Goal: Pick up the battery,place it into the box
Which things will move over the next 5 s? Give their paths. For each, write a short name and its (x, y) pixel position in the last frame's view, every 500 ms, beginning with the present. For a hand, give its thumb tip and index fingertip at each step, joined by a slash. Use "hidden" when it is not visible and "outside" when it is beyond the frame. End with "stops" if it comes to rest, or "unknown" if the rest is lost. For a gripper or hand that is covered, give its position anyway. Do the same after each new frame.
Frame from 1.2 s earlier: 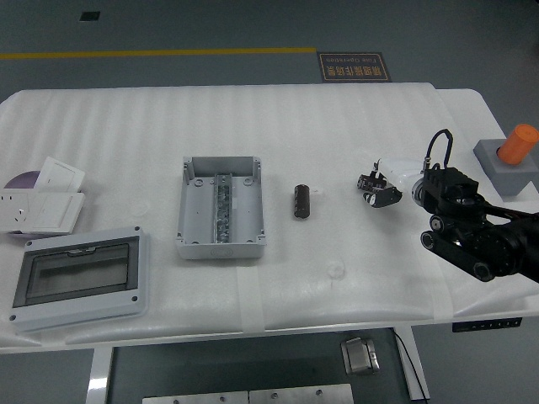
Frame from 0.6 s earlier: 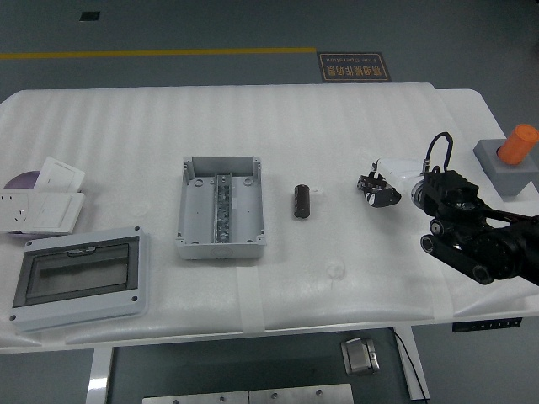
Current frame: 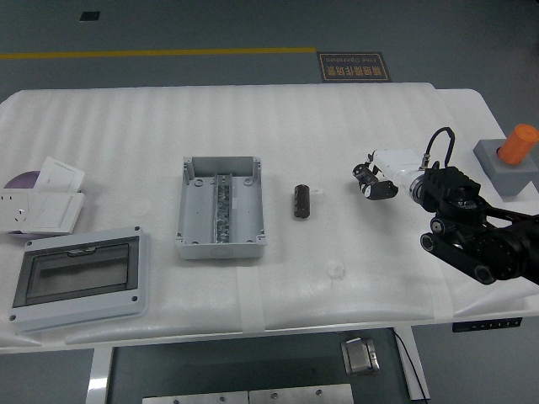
black cylindrical battery: (366, 177) (301, 158) (209, 194) (216, 225) (197, 216) stops
black cylindrical battery: (302, 201) (302, 201) hidden hidden (302, 201) (302, 201) (302, 201) (302, 199) (291, 184) (247, 163) (239, 194)
white and black robot hand: (362, 185)/(365, 166) (302, 170)/(305, 147) (215, 207)/(210, 180) (205, 222)/(205, 170) (291, 198)/(290, 146) (303, 220)/(300, 173) (303, 221)/(301, 181) (302, 217)/(302, 182) (291, 203)/(291, 167) (246, 184)/(245, 140) (232, 214)/(226, 161)

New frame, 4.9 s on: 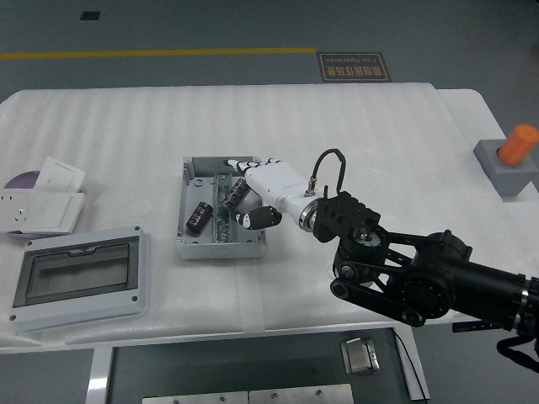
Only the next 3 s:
black cylindrical battery: (236, 194) (251, 194) stops
white and black robot hand: (232, 214)/(225, 162) (232, 214)/(232, 157) (244, 162)/(259, 108) (296, 136)/(321, 88) (344, 115)/(376, 72) (385, 97)/(420, 63) (408, 86)/(441, 59)

